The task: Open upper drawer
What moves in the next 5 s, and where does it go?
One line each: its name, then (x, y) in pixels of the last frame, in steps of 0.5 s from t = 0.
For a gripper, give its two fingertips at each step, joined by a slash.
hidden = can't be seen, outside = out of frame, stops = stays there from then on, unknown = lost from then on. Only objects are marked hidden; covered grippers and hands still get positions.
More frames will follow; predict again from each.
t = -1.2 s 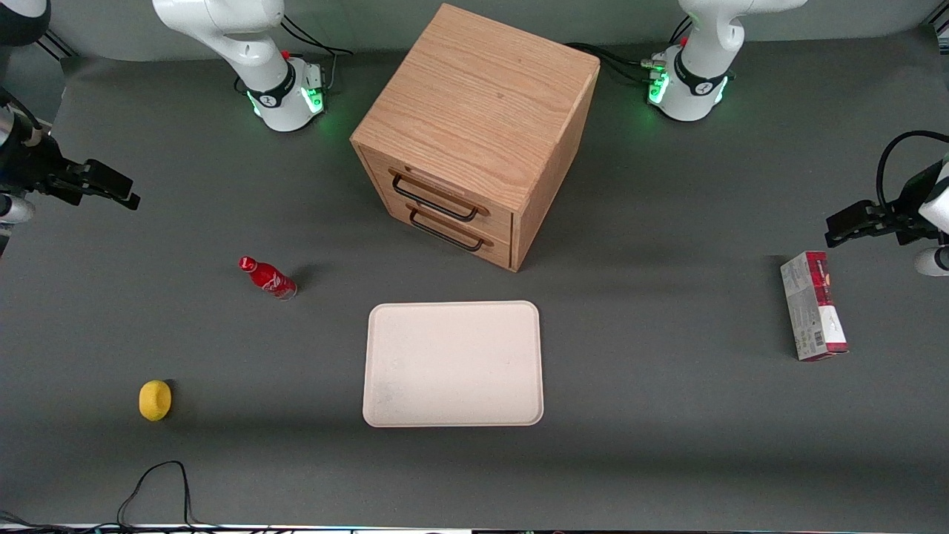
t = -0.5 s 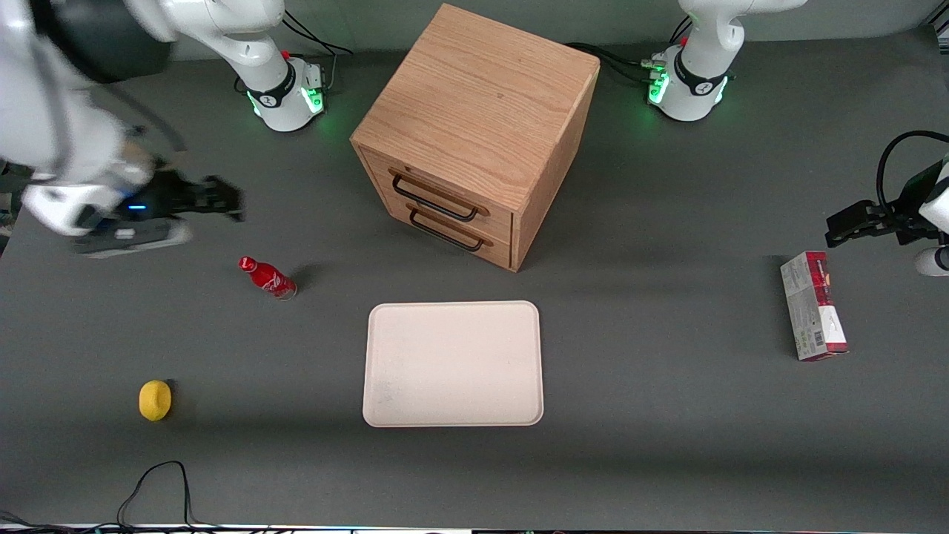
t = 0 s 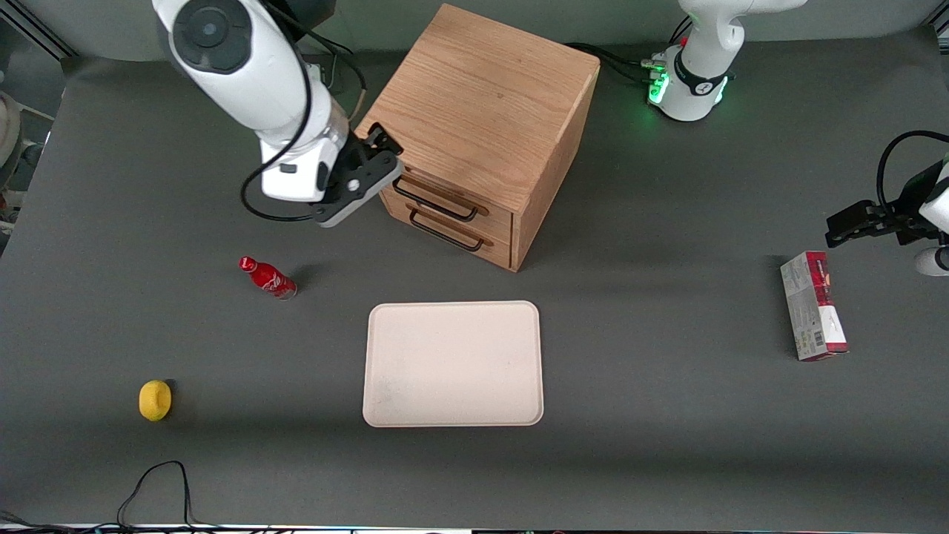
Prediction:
wooden upper drawer with black handle: (460, 157) (460, 157) (460, 157) (460, 157) (452, 171) (439, 195) (424, 220) (417, 233) stops
gripper: (348, 206)/(392, 172) (385, 226)/(421, 191) (400, 236)/(432, 202) (402, 240)/(435, 206) (400, 244)/(432, 210) (378, 283)/(411, 249) (348, 313)/(381, 277) (334, 325)/(367, 287) (316, 343)/(349, 304) (210, 333)/(260, 306) (103, 257)/(159, 265)

